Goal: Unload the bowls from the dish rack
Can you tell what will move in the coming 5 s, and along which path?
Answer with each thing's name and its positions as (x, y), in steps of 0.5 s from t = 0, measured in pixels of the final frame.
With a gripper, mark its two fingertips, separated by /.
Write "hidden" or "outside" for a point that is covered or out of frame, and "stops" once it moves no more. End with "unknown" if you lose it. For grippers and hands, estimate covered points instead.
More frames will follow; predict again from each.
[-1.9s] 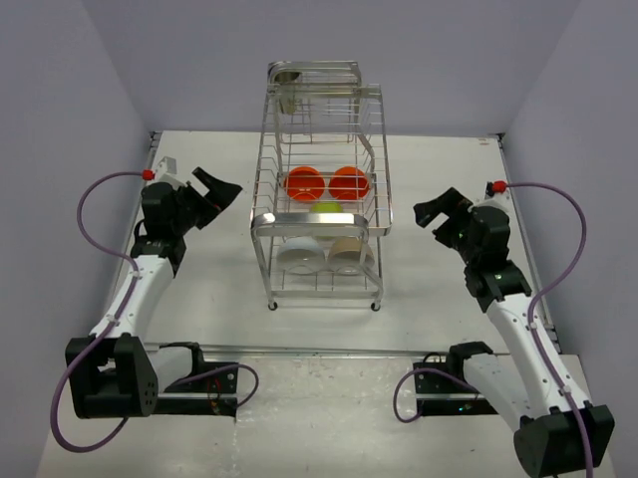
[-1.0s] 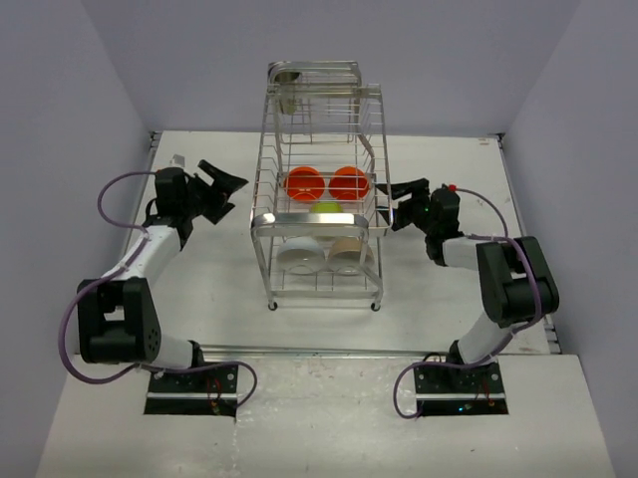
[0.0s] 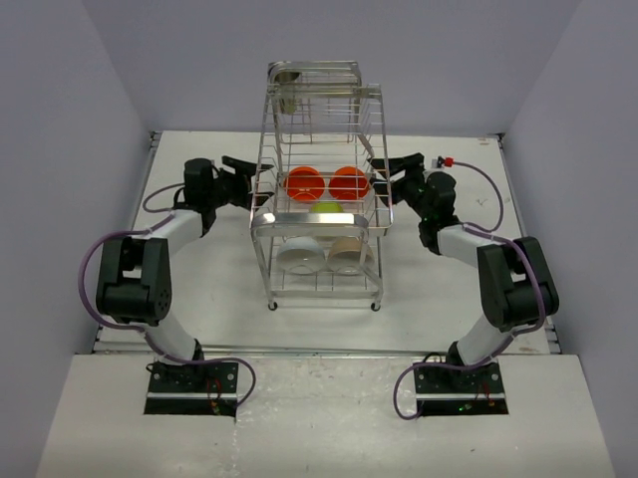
robot's left gripper: (272, 192)/(271, 167) (285, 176)/(282, 153) (290, 185)/(287, 163) (297, 182)/(294, 163) (297, 181)/(295, 166) (304, 171)/(303, 166) (304, 170)/(303, 166) (303, 171)/(302, 168) (298, 172)/(297, 169) (298, 165)/(298, 164) (299, 165)/(299, 164)
robot's right gripper: (370, 160)/(371, 178) (368, 150)/(369, 169) (373, 156)/(374, 175) (377, 162)/(379, 181) (378, 164)/(378, 182) (375, 162)/(375, 182) (364, 154)/(364, 177) (352, 165)/(351, 185) (354, 169)/(353, 184) (348, 167)/(347, 174) (345, 167)/(345, 169)

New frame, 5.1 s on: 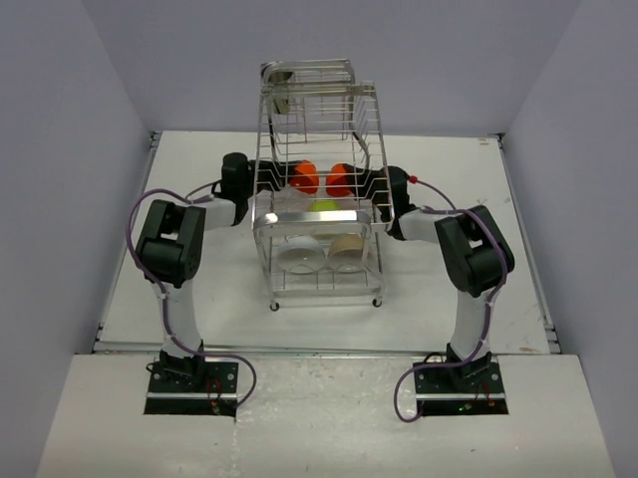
orange bowl: (303, 177) (301, 177) (302, 176) (301, 176) (296, 177) (266, 180) (216, 186) (182, 215) (175, 216) stops
orange bowl: (341, 181) (341, 179) (343, 170) (345, 175) (358, 175) (390, 172) (432, 176) (468, 212) (483, 217) stops
robot's left gripper: (299, 165)/(299, 164) (290, 162)/(290, 162) (294, 163)/(294, 163) (293, 159)/(293, 159) (291, 169)/(291, 169) (262, 164)/(262, 163) (223, 171)/(223, 171) (198, 209)/(198, 209) (193, 212)/(193, 212) (189, 212)/(190, 211) (189, 209)/(198, 204)
robot's right gripper: (346, 168)/(345, 169) (346, 168)/(346, 169) (350, 153)/(349, 154) (349, 158)/(348, 159) (362, 163)/(361, 164) (387, 160)/(387, 161) (425, 163)/(426, 164) (450, 210)/(451, 211) (469, 216)/(470, 217) (468, 219)/(469, 219) (465, 212)/(475, 216)

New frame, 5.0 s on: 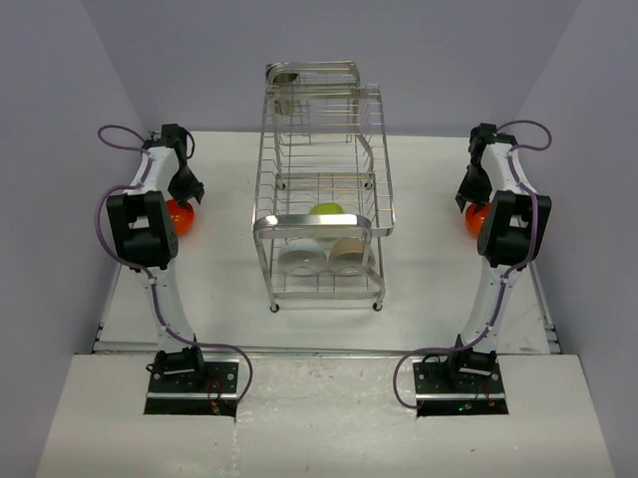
robot's left gripper: (189, 209)/(198, 204) (185, 198)/(198, 189) (184, 193)/(197, 182) (224, 216)/(230, 202) (236, 213)/(237, 200) (252, 223)/(255, 213) (261, 235)/(265, 226) (283, 242)/(287, 233) (282, 249)/(287, 239) (246, 235)/(254, 229) (185, 217)/(195, 212)
robot's right gripper: (465, 212)/(475, 215) (465, 199)/(481, 205) (438, 175)/(461, 187) (399, 205)/(402, 225) (403, 220)/(396, 242) (388, 227)/(387, 249) (374, 241)/(376, 259) (363, 239)/(366, 258) (359, 242)/(361, 261) (358, 236)/(361, 255) (361, 217)/(367, 236)

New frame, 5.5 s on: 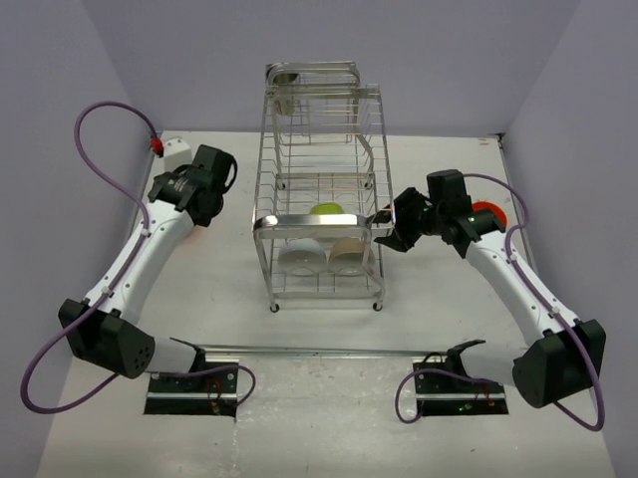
robot's left gripper: (169, 211)/(179, 207) (218, 199)/(229, 195) (237, 209)/(247, 205) (234, 230)/(244, 226) (267, 234)/(274, 227) (276, 260)/(280, 250) (281, 262)/(283, 250) (289, 255)/(291, 242) (292, 253)/(293, 240) (293, 253)/(293, 240) (289, 250)/(289, 236)
robot's right gripper: (366, 221)/(376, 238) (371, 222)/(382, 237) (390, 231)/(402, 244) (408, 238)/(426, 245) (387, 230)/(395, 244) (389, 215)/(393, 233) (387, 214)/(392, 231) (386, 216)/(390, 234) (374, 229)/(379, 246) (371, 216)/(376, 230) (377, 214)/(384, 228)

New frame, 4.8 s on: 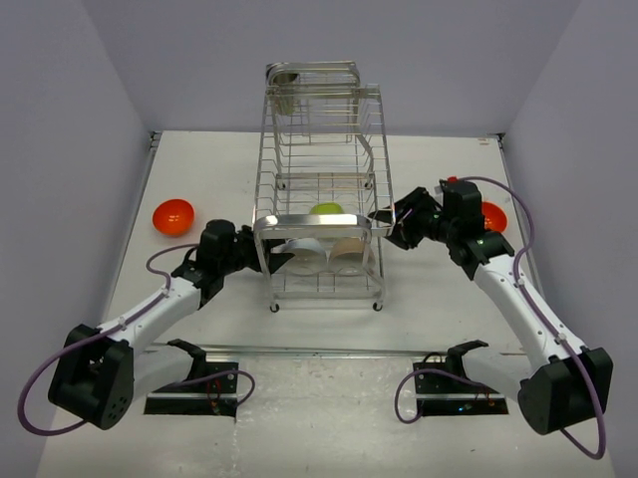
metal dish rack: (324, 186) (324, 186) (324, 186) (324, 186) (324, 186) (324, 186) (324, 184) (324, 179) (325, 173) stops
white bowl: (302, 257) (302, 257) (302, 257) (302, 257) (302, 257) (302, 257) (302, 254) (303, 249) (303, 242) stops
tan bowl: (351, 257) (351, 257) (351, 257) (351, 257) (351, 257) (351, 257) (351, 254) (351, 249) (352, 243) stops
robot's left gripper: (292, 253)/(293, 239) (278, 257)/(279, 242) (228, 241)/(237, 230) (226, 279)/(235, 274) (249, 289)/(249, 289) (268, 303)/(268, 303) (274, 300)/(274, 300) (278, 298)/(278, 298) (279, 290)/(279, 290) (275, 279)/(275, 279) (252, 261)/(252, 261)
robot's right gripper: (371, 215)/(376, 229) (388, 221)/(397, 233) (404, 264)/(419, 270) (401, 277)/(416, 280) (399, 290)/(399, 290) (382, 297)/(382, 297) (375, 295)/(375, 295) (372, 292)/(372, 292) (371, 283)/(371, 283) (378, 278)/(378, 278) (384, 279)/(385, 279)

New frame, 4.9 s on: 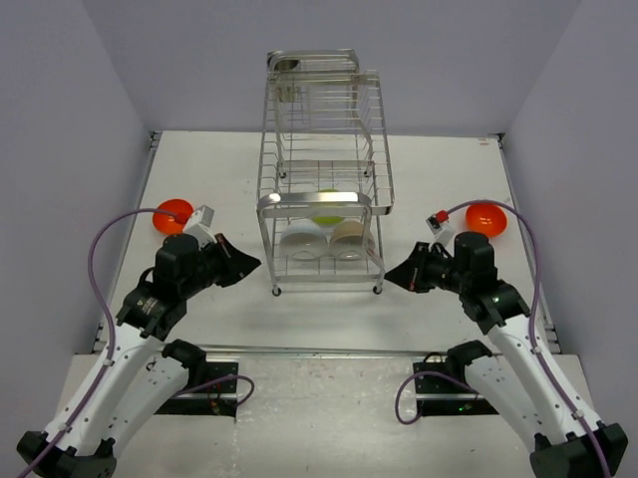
robot's left gripper: (259, 261)/(259, 261) (248, 263)/(248, 263) (247, 263)/(247, 263) (246, 266)/(246, 266) (238, 267)/(247, 265) (239, 269)/(248, 267) (243, 270)/(252, 268) (230, 258)/(243, 254) (229, 257)/(242, 253) (230, 257)/(244, 253) (234, 259)/(248, 254)
robot's right gripper: (386, 275)/(386, 275) (359, 286)/(360, 285) (344, 318)/(345, 317) (308, 309)/(317, 302) (300, 273)/(310, 265) (308, 241)/(318, 234) (307, 234)/(316, 228) (304, 229)/(312, 223) (304, 223)/(307, 221) (310, 223)/(310, 222) (308, 227)/(308, 227)

